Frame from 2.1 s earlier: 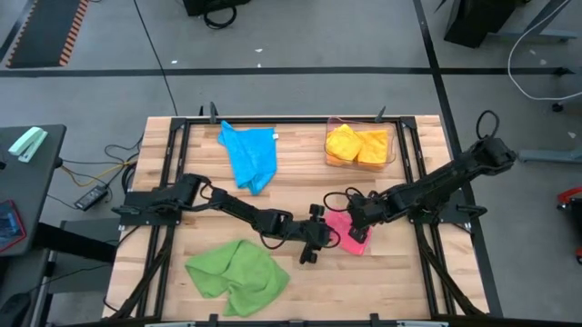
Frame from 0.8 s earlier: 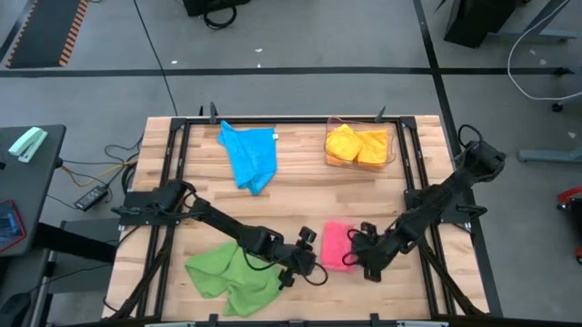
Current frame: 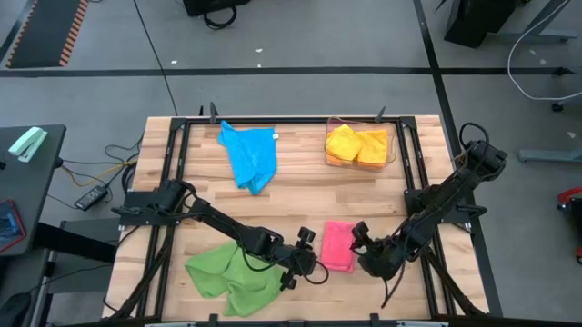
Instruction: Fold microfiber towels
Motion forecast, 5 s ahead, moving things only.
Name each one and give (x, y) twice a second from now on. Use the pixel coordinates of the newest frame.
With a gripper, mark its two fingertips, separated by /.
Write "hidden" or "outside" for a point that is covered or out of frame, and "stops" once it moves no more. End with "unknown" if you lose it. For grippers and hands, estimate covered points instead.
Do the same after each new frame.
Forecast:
pink microfiber towel: (338, 246) (338, 246) (338, 246) (340, 241) (342, 234) (343, 228) (346, 183) (352, 148) (360, 142) (369, 143) (377, 144)
robot's left gripper: (317, 257)/(314, 264) (316, 258)/(314, 265) (315, 260)/(314, 266) (314, 265)/(312, 271) (312, 269)/(310, 276) (311, 269)/(310, 276) (316, 262)/(315, 268) (317, 257)/(315, 264) (318, 244)/(316, 250) (309, 221)/(309, 222) (295, 217)/(294, 217)
robot's right gripper: (358, 261)/(351, 249) (360, 250)/(348, 245) (349, 248)/(339, 246) (346, 251)/(344, 250) (345, 244)/(344, 244) (346, 231)/(346, 231) (349, 185)/(349, 184) (359, 144)/(359, 143) (374, 139)/(375, 138) (380, 134)/(380, 134) (379, 136)/(379, 136)

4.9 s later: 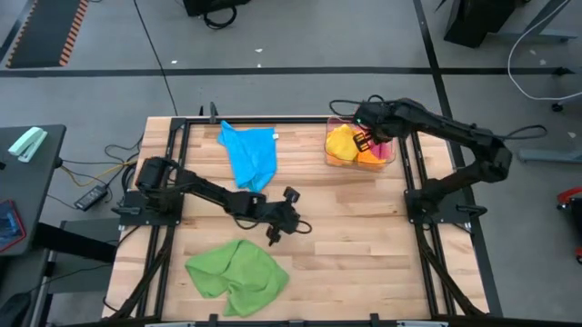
robot's left gripper: (300, 216)/(300, 217) (282, 221)/(282, 222) (273, 226)/(272, 228) (271, 235)/(271, 236) (270, 233)/(270, 234) (269, 233)/(269, 234) (270, 233)/(269, 234) (272, 224)/(272, 225) (272, 224)/(272, 224) (273, 196)/(273, 197) (267, 169)/(267, 170)
robot's right gripper: (378, 135)/(379, 134) (383, 142)/(384, 142) (386, 143)/(387, 143) (386, 142)/(387, 142) (372, 141)/(373, 141) (359, 145)/(367, 145) (367, 145)/(375, 138) (366, 155)/(372, 143) (368, 144)/(375, 132) (341, 122)/(351, 111) (303, 129)/(307, 115)

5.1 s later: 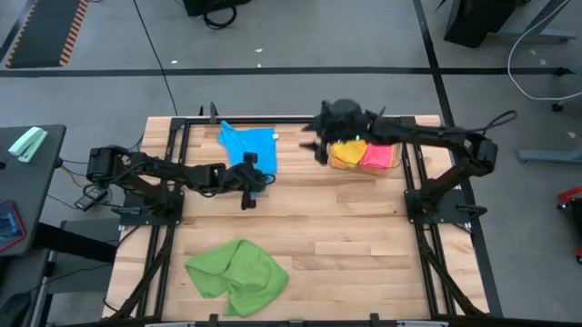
blue microfiber towel: (251, 155) (251, 155) (251, 155) (251, 155) (251, 155) (251, 155) (251, 155) (251, 155) (248, 160) (243, 168) (246, 172)
robot's left gripper: (268, 176)/(268, 178) (269, 197)/(269, 199) (261, 200)/(262, 204) (245, 193)/(249, 200) (241, 184)/(244, 192) (249, 174)/(251, 180) (249, 176)/(251, 180) (248, 172)/(248, 172) (234, 184)/(234, 184) (220, 197)/(220, 197) (239, 191)/(239, 191)
robot's right gripper: (300, 144)/(302, 129) (292, 183)/(292, 167) (299, 203)/(298, 187) (304, 211)/(302, 195) (304, 208)/(302, 192) (304, 206)/(303, 190) stops

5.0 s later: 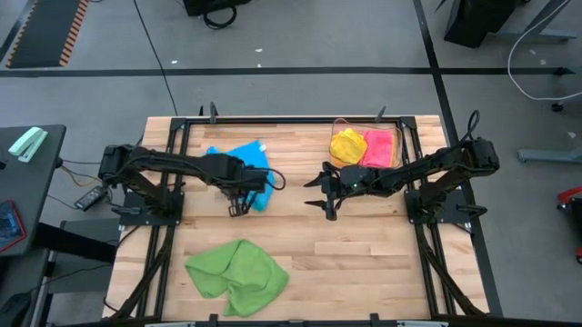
blue microfiber towel: (246, 172) (260, 186) (266, 193) (267, 194) (270, 195) (271, 196) stops
robot's left gripper: (239, 191)/(239, 191) (255, 176)/(255, 176) (265, 207)/(265, 208) (271, 229)/(270, 231) (302, 239)/(301, 241) (283, 222)/(282, 226) (261, 210)/(261, 210) (253, 202)/(253, 203) (250, 195)/(248, 202) (245, 195)/(244, 196) (249, 230)/(249, 231)
robot's right gripper: (305, 203)/(304, 187) (305, 216)/(303, 200) (296, 215)/(295, 200) (299, 204)/(299, 189) (306, 170)/(312, 157) (303, 182)/(308, 169) (302, 211)/(302, 197) (302, 230)/(300, 215) (301, 225)/(299, 210) (300, 223)/(298, 209) (298, 205)/(298, 191)

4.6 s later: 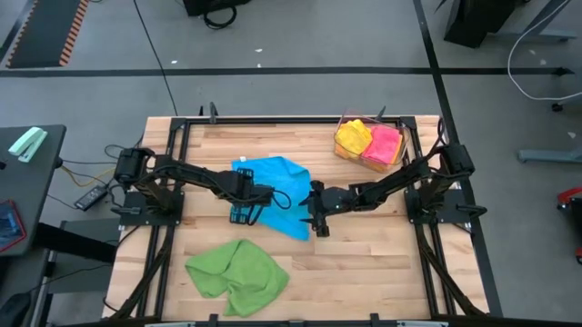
blue microfiber towel: (271, 196) (272, 201) (274, 207) (277, 218) (277, 218) (278, 218) (280, 217) (282, 215) (286, 210) stops
robot's left gripper: (246, 197)/(246, 197) (247, 236)/(247, 237) (253, 267)/(253, 268) (260, 269)/(259, 275) (264, 262)/(262, 268) stops
robot's right gripper: (299, 220)/(298, 205) (298, 203)/(298, 189) (299, 193)/(299, 179) (310, 232)/(304, 219) (306, 223)/(303, 209) (292, 193)/(291, 180) (287, 186)/(286, 173) (291, 160)/(294, 148) (299, 142)/(304, 131) (309, 154)/(311, 142) (312, 205)/(307, 192)

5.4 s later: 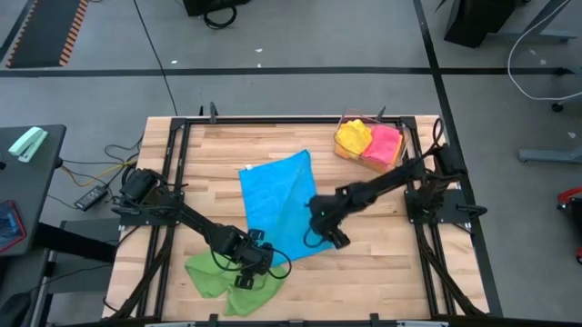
blue microfiber towel: (286, 210) (285, 211) (285, 211) (286, 212) (287, 212) (287, 211) (287, 211) (287, 211) (293, 223) (300, 232) (301, 229)
robot's left gripper: (260, 263)/(259, 266) (260, 263)/(259, 266) (260, 263)/(259, 265) (262, 263)/(262, 265) (266, 266)/(263, 275) (268, 267)/(264, 278) (265, 267)/(264, 272) (261, 266)/(260, 269) (268, 273)/(268, 274) (272, 294)/(272, 295) (266, 251)/(265, 252)
robot's right gripper: (321, 241)/(314, 230) (328, 256)/(320, 244) (331, 256)/(324, 244) (330, 251)/(328, 248) (334, 247)/(334, 246) (333, 240)/(333, 239) (333, 240)/(333, 239) (334, 239)/(333, 238) (340, 249)/(339, 249) (357, 275)/(356, 274) (340, 233)/(339, 232)

